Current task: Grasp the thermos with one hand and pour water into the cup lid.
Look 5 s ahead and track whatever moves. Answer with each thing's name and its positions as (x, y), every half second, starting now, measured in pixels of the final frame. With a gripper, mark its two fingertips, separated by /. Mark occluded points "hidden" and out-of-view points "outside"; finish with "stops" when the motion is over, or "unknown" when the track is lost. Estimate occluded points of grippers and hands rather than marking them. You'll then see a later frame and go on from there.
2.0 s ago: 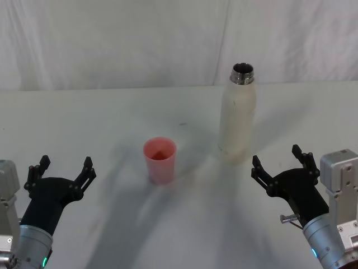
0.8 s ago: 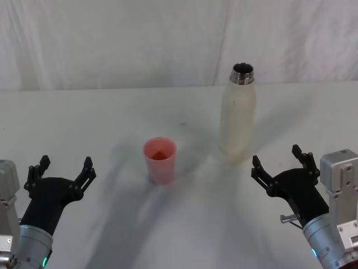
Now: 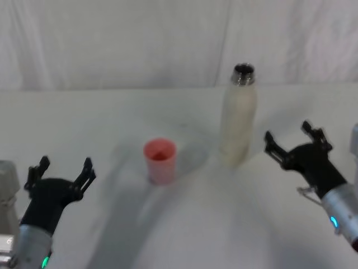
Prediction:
right gripper: (268, 133)/(305, 123) (253, 126)/(288, 114) (245, 123)/(279, 110) (240, 122)/(273, 110) (235, 121)/(268, 109) (231, 120)/(262, 108) (229, 118)/(260, 107) (227, 118)/(258, 107) (225, 117)/(257, 106) stops

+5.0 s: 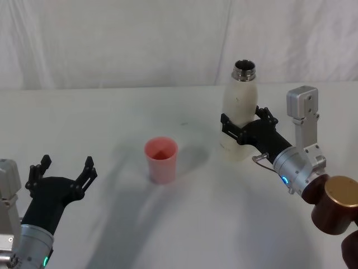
cream thermos bottle: (239, 113) (239, 112) (233, 104) (223, 106) (217, 113) (215, 116) (215, 115) (213, 115) (212, 115) (214, 114) (213, 112)
right gripper: (224, 115)/(255, 106) (224, 116)/(255, 105) (217, 113)/(246, 92) (208, 120)/(233, 90) (205, 128)/(225, 96) (205, 132)/(220, 100) (205, 131)/(219, 99) (204, 132)/(215, 99) (205, 132)/(213, 100) (207, 131)/(214, 99) (206, 129)/(212, 98)

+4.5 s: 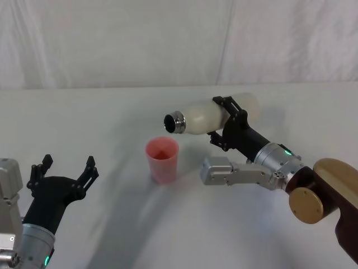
cream thermos bottle: (214, 114) (213, 112) (212, 110) (211, 109) (210, 109) (209, 108) (210, 108) (210, 110) stops
right gripper: (207, 131)/(214, 99) (206, 129)/(212, 98) (206, 128)/(210, 96) (205, 127)/(209, 95) (205, 126)/(208, 94) (205, 125)/(207, 93) (205, 126)/(207, 94) (205, 127)/(207, 95) (205, 128)/(207, 96) stops

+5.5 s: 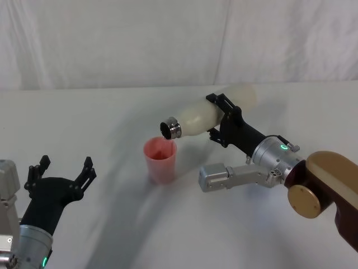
cream thermos bottle: (210, 112) (216, 108) (221, 104) (249, 98) (255, 106) (255, 113) (252, 112) (249, 112) stops
right gripper: (206, 129)/(208, 97) (207, 124)/(219, 92) (209, 118)/(230, 87) (232, 106)/(265, 88) (238, 111)/(272, 102) (238, 117)/(272, 108) (236, 114)/(269, 106) (234, 114)/(266, 106) stops

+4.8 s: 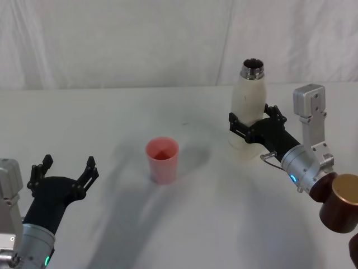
right gripper: (232, 115)/(265, 106) (232, 115)/(265, 106) (233, 117)/(266, 107) (238, 123)/(269, 111) (246, 128)/(277, 116) (252, 130)/(286, 119) (259, 132)/(294, 121) (257, 138)/(293, 126) (252, 143)/(289, 131) (248, 145)/(285, 133) (248, 144)/(285, 133)

